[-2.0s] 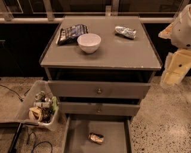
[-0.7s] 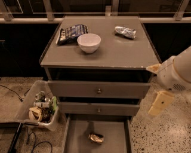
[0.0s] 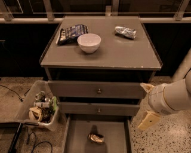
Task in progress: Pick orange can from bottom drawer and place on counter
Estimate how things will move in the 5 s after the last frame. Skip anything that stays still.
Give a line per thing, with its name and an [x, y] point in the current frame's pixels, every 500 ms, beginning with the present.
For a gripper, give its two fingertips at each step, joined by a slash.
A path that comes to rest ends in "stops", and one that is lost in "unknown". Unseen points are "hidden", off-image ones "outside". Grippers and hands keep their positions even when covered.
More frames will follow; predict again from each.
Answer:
robot gripper with yellow fingers: [140, 84]/[138, 129] [139, 86]/[137, 129] [137, 90]/[134, 131] [133, 95]/[130, 135] [130, 99]/[127, 138] [128, 103]/[125, 142] [124, 108]/[121, 146] [120, 112]/[118, 147] [118, 114]/[116, 148] [114, 119]/[110, 151] [110, 124]/[107, 152]

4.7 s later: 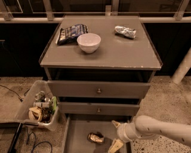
robot gripper with yellow fingers: [112, 121]/[108, 152] [109, 125]/[106, 152] [107, 129]/[103, 152] [105, 128]/[100, 152] [103, 127]/[96, 152] [102, 127]/[95, 152] [101, 126]/[93, 152] [100, 126]/[91, 151] [101, 127]/[92, 151] [103, 127]/[94, 150] [102, 128]/[95, 147]

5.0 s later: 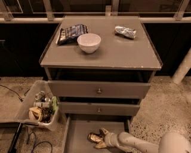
orange can: [96, 138] [96, 137] [97, 137] [98, 137] [102, 135] [111, 134] [117, 133] [119, 129] [119, 120] [119, 119] [121, 116]
robot gripper with yellow fingers: [102, 128]/[95, 147] [100, 131]/[95, 144] [99, 132]/[96, 143] [100, 132]/[97, 143] [104, 131]/[101, 141] [115, 130]/[110, 141] [120, 128]/[116, 140] [122, 124]/[118, 137] [122, 114]/[118, 127] [122, 112]/[119, 126] [124, 109]/[121, 123]

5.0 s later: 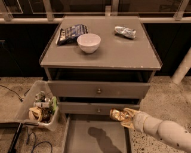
orange can: [121, 116] [124, 104] [127, 91] [134, 79] [135, 75] [130, 66] [125, 48] [120, 35] [122, 33] [126, 35] [131, 40]
robot gripper with yellow fingers: [124, 109]/[121, 123] [127, 97]/[124, 112] [131, 84]/[127, 101] [138, 72]/[133, 89] [139, 67]/[134, 85] [134, 58]/[130, 76] [128, 41]/[125, 59] [123, 29]/[119, 45] [126, 28]/[120, 43] [131, 31]/[123, 43] [136, 36]/[128, 47]

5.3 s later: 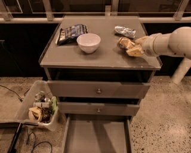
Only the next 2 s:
robot gripper with yellow fingers: [134, 41]/[126, 51] [134, 42]/[126, 52] [134, 42]/[126, 52] [136, 40]/[125, 54] [144, 35]/[122, 60]

